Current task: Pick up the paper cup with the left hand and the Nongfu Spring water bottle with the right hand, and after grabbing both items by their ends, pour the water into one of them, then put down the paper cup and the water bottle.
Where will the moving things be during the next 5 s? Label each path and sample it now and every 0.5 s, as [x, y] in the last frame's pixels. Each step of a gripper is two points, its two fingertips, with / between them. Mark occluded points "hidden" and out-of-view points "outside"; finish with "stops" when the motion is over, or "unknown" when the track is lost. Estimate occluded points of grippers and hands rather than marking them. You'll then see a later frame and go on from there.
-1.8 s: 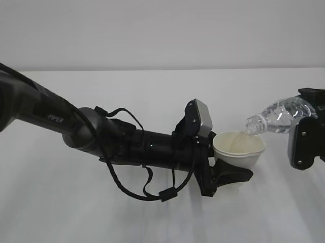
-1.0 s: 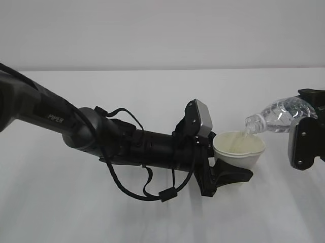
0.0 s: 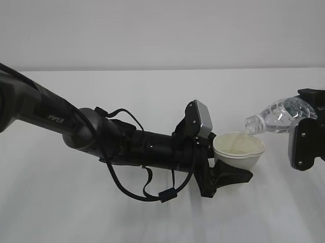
clear water bottle with green label: [292, 115] [292, 115] [292, 116] [291, 116] [291, 116] [291, 117] [291, 117] [291, 117] [291, 116] [291, 107] [300, 86]
robot's right gripper: [301, 112]/[302, 93] [301, 112]/[302, 93] [301, 112]/[302, 93] [301, 112]/[302, 93] [300, 112]/[301, 94] [299, 113]/[300, 94] [299, 113]/[300, 94] [299, 113]/[300, 94] [299, 113]/[300, 94] [297, 111]/[303, 91] [297, 98]/[311, 80]

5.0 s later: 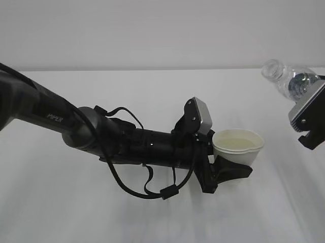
white paper cup: [237, 154] [230, 142] [213, 130] [204, 123] stops
clear water bottle with green label: [300, 86] [319, 64] [312, 78] [300, 87] [286, 89] [276, 92] [270, 96] [270, 98] [268, 101] [266, 103] [264, 104]
robot's left gripper: [243, 155]/[252, 172] [238, 143]/[247, 159] [220, 129]/[229, 143] [209, 122]/[218, 135] stops
robot's right gripper: [297, 98]/[311, 80] [304, 79]/outside [296, 82]/[317, 77] [277, 107]/[296, 103] [264, 107]/[281, 104] [254, 103]/[270, 101] [250, 111]/[265, 109] [249, 110]/[264, 109] [248, 113]/[263, 111] [244, 113]/[264, 111] [244, 118]/[266, 115]

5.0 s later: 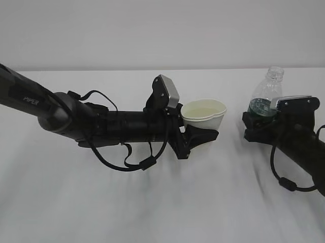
white paper cup: [203, 122] [201, 119] [185, 110] [149, 97] [119, 100] [99, 104] [88, 99] [76, 93] [72, 96] [72, 100] [73, 103]
robot's left gripper: [209, 121]/[218, 134] [208, 119]/[216, 131] [192, 109]/[200, 120] [155, 95]/[163, 103] [124, 99]/[134, 105] [105, 106]/[116, 111] [90, 98]/[103, 102] [77, 93]/[91, 96] [74, 94]/[87, 96] [74, 101]/[88, 103] [75, 104]/[88, 106]
robot's right gripper: [244, 118]/[266, 115] [256, 118]/[280, 116] [271, 109]/[298, 105] [270, 113]/[296, 109] [269, 113]/[295, 109] [268, 114]/[294, 109] [267, 114]/[293, 110] [267, 114]/[292, 110] [266, 114]/[292, 110] stops

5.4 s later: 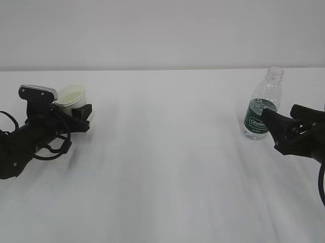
robot's left gripper: [74, 104]/[90, 107] [72, 102]/[94, 106] [70, 111]/[94, 115] [65, 116]/[90, 121] [52, 116]/[76, 120] [42, 103]/[68, 106] [10, 78]/[41, 80] outside outside outside outside
robot's right gripper: [264, 115]/[289, 111] [263, 115]/[288, 111] [262, 116]/[287, 111] [261, 118]/[285, 113] [263, 118]/[288, 113] [295, 104]/outside outside outside outside stops

